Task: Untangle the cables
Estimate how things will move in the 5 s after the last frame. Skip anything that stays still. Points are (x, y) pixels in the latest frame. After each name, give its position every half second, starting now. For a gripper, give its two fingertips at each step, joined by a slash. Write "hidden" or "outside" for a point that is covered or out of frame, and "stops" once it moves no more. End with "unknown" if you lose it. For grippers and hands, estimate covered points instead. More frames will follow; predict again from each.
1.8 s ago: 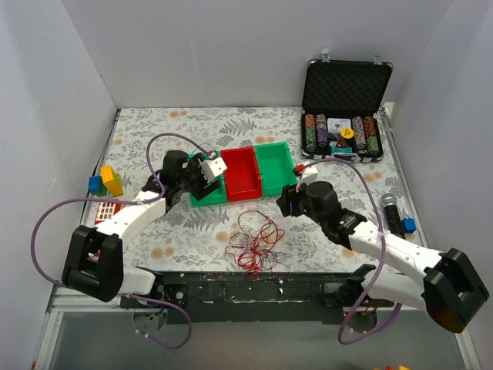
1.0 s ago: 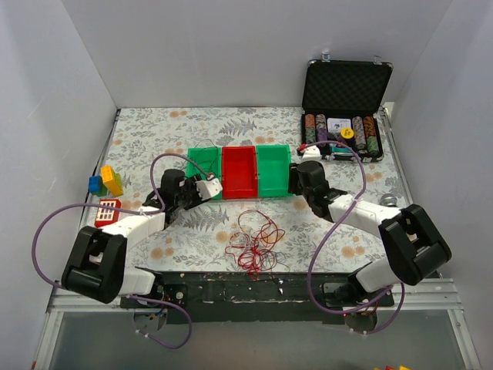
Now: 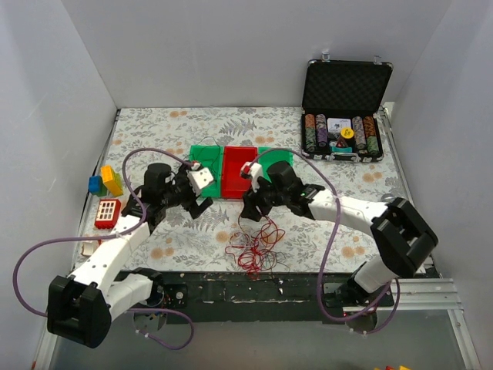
white cable: (245, 241) (245, 241) (245, 241) (245, 241) (245, 241) (245, 239) (243, 229) (243, 216) (243, 201) stops
robot's left gripper: (199, 179)/(213, 203) (197, 171)/(215, 193) (195, 173)/(213, 196) (195, 175)/(213, 198) (196, 176)/(212, 201) (196, 177)/(213, 202) (197, 177)/(213, 202) (206, 175)/(220, 201) (226, 181)/(233, 207) (243, 180)/(245, 209) (247, 181)/(248, 183)
robot's right gripper: (241, 215)/(247, 204) (238, 226)/(243, 216) (238, 224)/(239, 221) (233, 224)/(238, 217) (234, 228)/(238, 221) (232, 227)/(234, 224) (228, 207)/(228, 207) (233, 190)/(233, 190) (231, 151)/(231, 151) (228, 154)/(228, 154) (229, 162)/(229, 162)

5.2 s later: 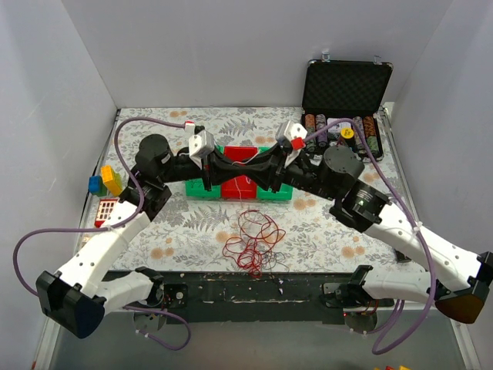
white cable: (246, 201) (244, 187) (243, 175) (241, 164) (236, 145) (221, 126) (210, 124) (216, 140) (219, 141) (216, 125) (212, 107)
robot's left gripper: (247, 170)/(247, 171) (244, 142)/(244, 143) (242, 130)/(242, 131) (240, 108)/(240, 110) (233, 63)/(233, 64) (211, 23)/(212, 25) outside (201, 39)/(202, 41) (196, 42)/(198, 44) (187, 30)/(189, 32) (153, 1)/(156, 3)
robot's right gripper: (238, 167)/(241, 161) (249, 195)/(264, 173) (241, 199)/(256, 177) (223, 207)/(235, 187) (231, 226)/(240, 210) (250, 228)/(250, 228) (262, 222)/(265, 219) (232, 190)/(246, 173) (230, 199)/(232, 196) (251, 218)/(251, 218) (272, 231)/(272, 231)

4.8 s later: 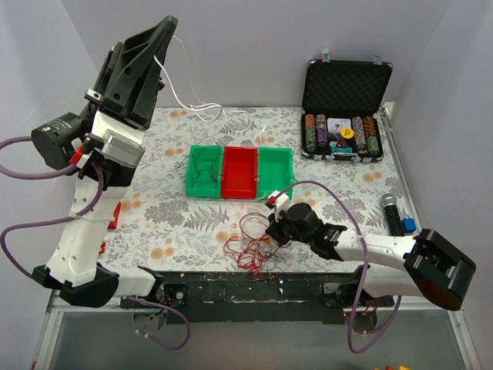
white cable: (210, 100) (215, 114) (236, 118) (252, 140) (253, 108) (243, 148) (242, 166) (243, 171) stops
robot's left gripper: (173, 17)/(175, 19) (180, 24)/(182, 26) (234, 80)/(235, 81) (245, 93)/(246, 94) (242, 59)/(243, 60) (242, 96)/(243, 97) (237, 120)/(237, 121) (236, 137)/(236, 138) (239, 148)/(240, 150) (248, 140)/(249, 162) (231, 139)/(232, 167)
robot's right gripper: (266, 230)/(266, 230) (272, 227)/(272, 227) (269, 220)/(269, 220) (272, 219)/(272, 219) (273, 221)/(273, 221) (274, 222)/(274, 222) (276, 225)/(276, 225) (277, 226)/(277, 226) (277, 225)/(277, 225) (274, 220)/(274, 220) (273, 218)/(273, 218)

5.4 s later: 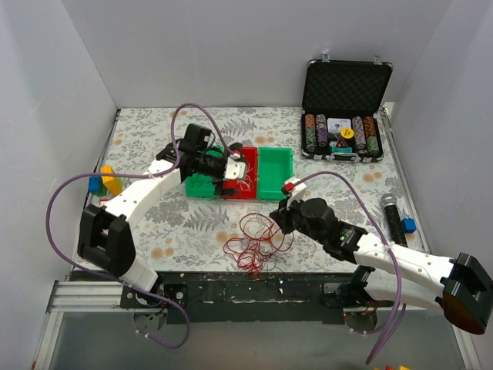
robot's left gripper: (248, 164)/(243, 193) (261, 182)/(256, 209) (261, 191)/(261, 192) (246, 107)/(247, 108) (245, 91)/(246, 92) (242, 111)/(243, 112) (240, 124)/(240, 125) (244, 157)/(245, 158) (241, 151)/(245, 164) (239, 137)/(245, 156) (239, 207)/(235, 229)
robot's right gripper: (270, 213)/(270, 213) (259, 197)/(259, 197) (260, 195)/(260, 195) (261, 190)/(273, 182) (265, 195)/(277, 188) (269, 197)/(280, 190) (270, 197)/(279, 192) (273, 197)/(280, 192) (273, 200)/(281, 195) (271, 203)/(281, 197) (278, 217)/(289, 211)

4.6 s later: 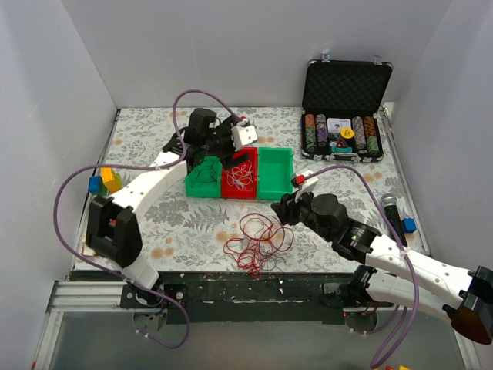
bright red cable: (248, 254) (248, 254) (248, 254) (248, 252) (247, 227) (247, 195) (249, 170) (252, 148) (256, 125) stops
robot's left gripper: (239, 136)/(246, 160) (238, 212)/(234, 232) (238, 226)/(232, 240) (238, 235)/(237, 236) (247, 190)/(247, 191) (254, 155)/(254, 156) (258, 139)/(258, 141) (256, 112)/(257, 114) (248, 55)/(249, 57) (243, 40)/(245, 42) (250, 52)/(251, 53)
robot's right gripper: (271, 204)/(282, 198) (278, 216)/(289, 211) (280, 216)/(290, 211) (280, 215)/(290, 210) (272, 208)/(286, 200) (255, 201)/(272, 186) (243, 196)/(259, 179) (256, 222)/(268, 211) (266, 230)/(280, 220) (268, 223)/(283, 212) (252, 212)/(266, 198)

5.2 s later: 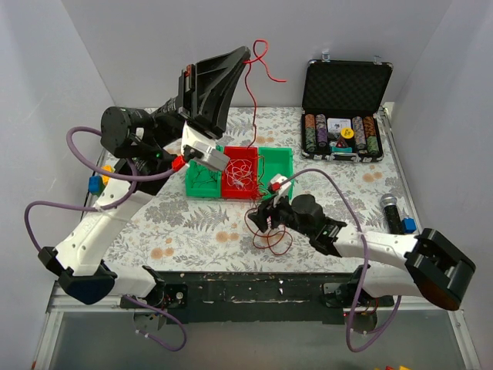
bright red cable: (258, 122) (243, 103) (230, 85) (253, 92) (253, 97) (253, 100) (257, 106) (263, 116) (274, 131) (280, 142) (280, 151)
robot's left gripper: (249, 49)/(251, 51) (238, 19)/(240, 20) outside (243, 30)/(245, 32) (244, 38)/(246, 39) (249, 43)/(251, 44) (249, 47)/(250, 48) (251, 55)/(252, 57) (252, 115)/(253, 116) (250, 129)/(262, 155) (244, 138)/(256, 173)
robot's right gripper: (248, 214)/(261, 202) (261, 224)/(261, 224) (272, 225)/(273, 224) (255, 180)/(274, 163) (245, 174)/(262, 157) (238, 168)/(255, 146) (247, 147)/(248, 147) (250, 149)/(250, 149) (273, 125)/(273, 125) (280, 119)/(280, 119) (277, 121)/(277, 121)

